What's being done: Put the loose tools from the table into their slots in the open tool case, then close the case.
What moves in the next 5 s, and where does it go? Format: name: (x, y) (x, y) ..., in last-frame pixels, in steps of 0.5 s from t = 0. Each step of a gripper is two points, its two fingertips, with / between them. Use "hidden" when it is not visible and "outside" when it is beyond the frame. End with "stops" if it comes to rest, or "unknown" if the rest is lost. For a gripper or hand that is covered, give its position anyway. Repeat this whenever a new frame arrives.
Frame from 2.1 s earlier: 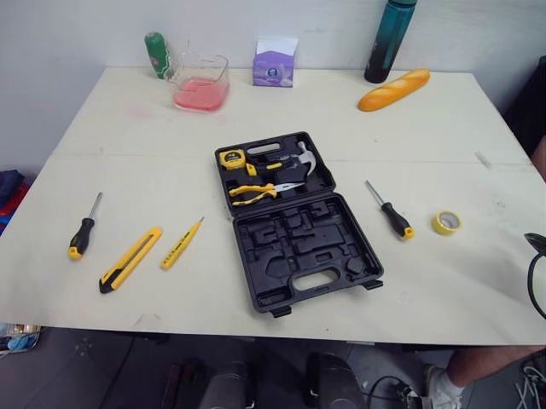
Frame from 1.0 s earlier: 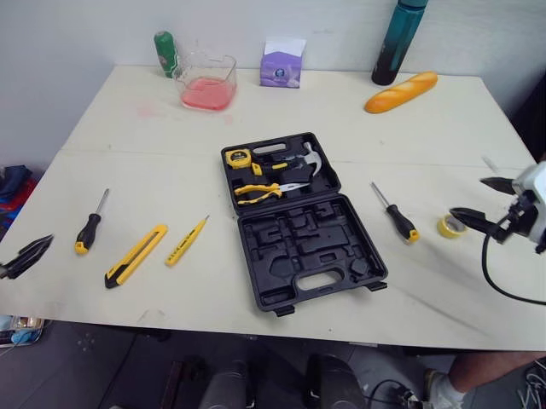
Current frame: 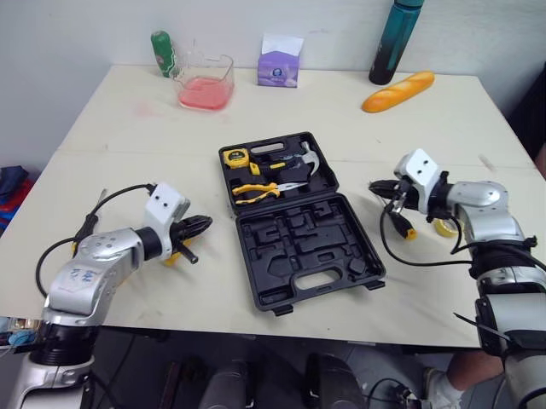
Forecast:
black plastic tool case: (297, 220) (295, 221) (293, 221) (293, 231) (294, 244) (292, 243) (292, 243) (290, 243) (287, 243) stops
black and yellow flathead screwdriver: (88, 227) (88, 226) (88, 225) (90, 224) (99, 219) (97, 219) (97, 220) (93, 223) (87, 227) stops
left gripper: (210, 218)/(212, 222) (220, 216)/(222, 220) (230, 214)/(231, 218) (235, 217)/(235, 222) (240, 220)/(240, 225) (225, 218)/(226, 222) (154, 214)/(160, 221) (73, 210)/(86, 223) outside outside (9, 224)/(38, 232)
right gripper: (370, 184)/(369, 187) (356, 190)/(355, 193) (343, 195)/(342, 200) (341, 210)/(341, 215) (350, 230)/(350, 235) (352, 225)/(352, 229) (412, 214)/(406, 224) (491, 198)/(478, 216) outside outside (447, 185)/(420, 221)

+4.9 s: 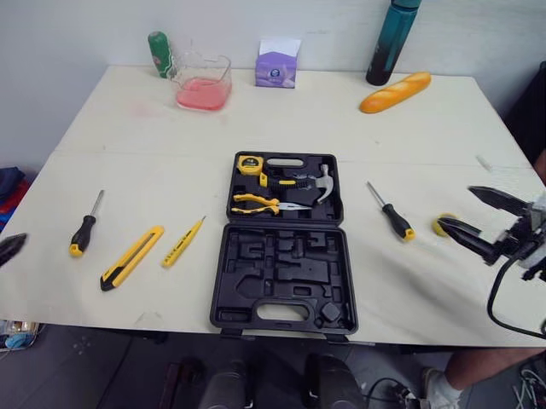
black and yellow flathead screwdriver: (85, 228) (90, 224) (94, 222) (91, 223) (104, 217) (175, 183) (259, 229) (274, 235) stops
black and yellow Phillips screwdriver: (394, 216) (398, 217) (400, 218) (397, 218) (396, 218) (402, 219) stops
yellow voltage tester pen: (183, 244) (187, 242) (189, 241) (186, 242) (184, 242) (189, 240) stops
left gripper: (0, 224)/(27, 233) (44, 226)/(82, 227) (85, 237)/(107, 236) (83, 238)/(103, 237) (96, 229)/(113, 232) (169, 183)/(179, 203) (241, 223)/(238, 243) (259, 228)/(257, 244) (263, 226)/(259, 242) (264, 227)/(261, 243) (275, 220)/(272, 249)
right gripper: (467, 187)/(437, 220) (367, 175)/(354, 227) (346, 186)/(337, 239) (344, 193)/(337, 246) (349, 201)/(342, 251) (381, 207)/(369, 256) (395, 212)/(383, 261) (393, 215)/(381, 262) (391, 218)/(377, 267) (389, 222)/(376, 269) (391, 224)/(378, 271)

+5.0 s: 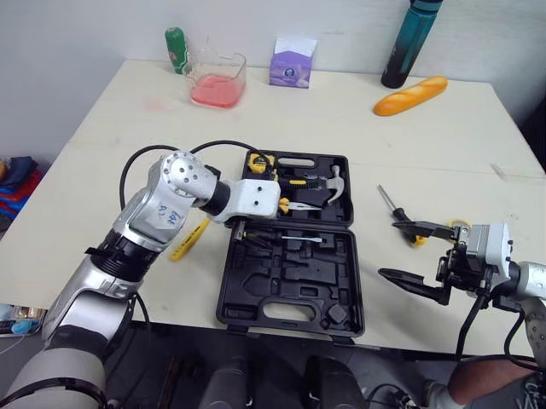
left gripper: (275, 220)/(272, 249) (280, 215)/(278, 226) (281, 218)/(280, 222) (280, 227)/(279, 231) (278, 235)/(278, 239) (275, 239)/(274, 243) (277, 239)/(276, 243) (213, 198)/(224, 228) (34, 215)/(77, 235) (22, 226)/(67, 245) (127, 194)/(153, 227)
right gripper: (391, 224)/(378, 271) (394, 218)/(380, 263) (394, 217)/(379, 261) (393, 220)/(377, 264) (392, 223)/(375, 266) (392, 224)/(374, 268) (399, 225)/(379, 266) (488, 207)/(455, 242) outside outside (528, 226)/(487, 244)

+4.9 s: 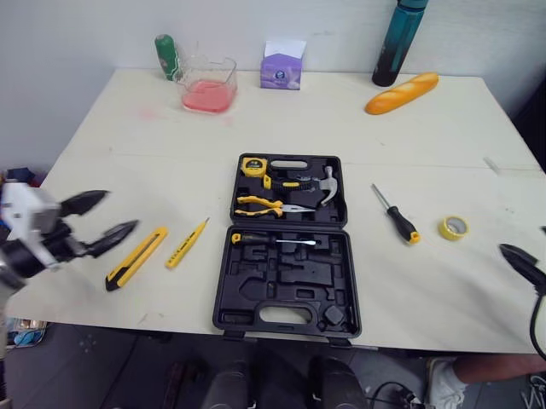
black and yellow Phillips screwdriver: (398, 219) (405, 221) (408, 221) (406, 218) (404, 205) (360, 207) (318, 234) (308, 250) (308, 252) stops
left gripper: (110, 192)/(139, 222) (194, 203)/(208, 247) (249, 217)/(253, 271) (250, 224)/(253, 279) (250, 222)/(252, 278) (230, 234)/(234, 288) (215, 249)/(220, 299) (213, 253)/(219, 303) stops
right gripper: (541, 228)/(499, 245) (475, 222)/(441, 240) (429, 223)/(400, 240) (417, 224)/(389, 238) (412, 208)/(396, 221) (371, 206)/(368, 224) (333, 229)/(334, 247) (323, 240)/(324, 261) (320, 239)/(322, 266) (318, 237)/(320, 271) (323, 225)/(329, 266)

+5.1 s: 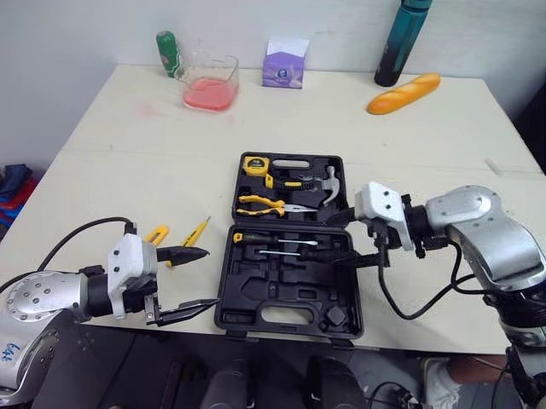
black and yellow Phillips screwdriver: (310, 255) (307, 255) (305, 255) (303, 255) (302, 255) (305, 256) (305, 256) (301, 256) stops
yellow voltage tester pen: (188, 244) (185, 245) (185, 245) (184, 245) (184, 246) (187, 245) (185, 246) (181, 248) stops
left gripper: (210, 252)/(219, 300) (214, 247)/(224, 295) (212, 240)/(222, 288) (211, 243)/(221, 290) (211, 246)/(222, 293) (181, 240)/(198, 283) (55, 234)/(85, 262) (4, 246)/(23, 268) (23, 241)/(55, 265) (74, 241)/(107, 264) (138, 244)/(168, 262)
right gripper: (325, 222)/(332, 264) (309, 241)/(308, 246) (295, 248)/(295, 252) (293, 249)/(293, 253) (291, 249)/(291, 253) (341, 236)/(332, 246) (474, 199)/(444, 229) outside (462, 197)/(438, 224) (431, 191)/(411, 226) (382, 207)/(372, 253)

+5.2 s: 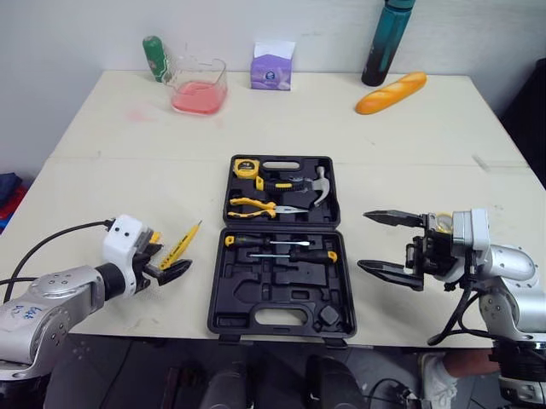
yellow voltage tester pen: (179, 248) (179, 248) (180, 247) (196, 242) (237, 230) (273, 258) (271, 261) (269, 263) stops
left gripper: (163, 245)/(192, 261) (167, 247)/(189, 258) (170, 248)/(185, 255) (187, 242)/(195, 251) (223, 227)/(224, 245) (264, 249)/(260, 267) (263, 252)/(259, 268) (261, 254)/(258, 270) (264, 254)/(262, 273) (264, 238)/(264, 266) (261, 215)/(263, 253)
right gripper: (363, 214)/(357, 263) (359, 213)/(352, 263) (356, 212)/(348, 262) (364, 218)/(357, 269) (390, 235)/(385, 287) (387, 245)/(385, 297) (385, 245)/(381, 297) (383, 246)/(378, 297) (384, 248)/(379, 298) (385, 247)/(379, 297) (385, 243)/(378, 292)

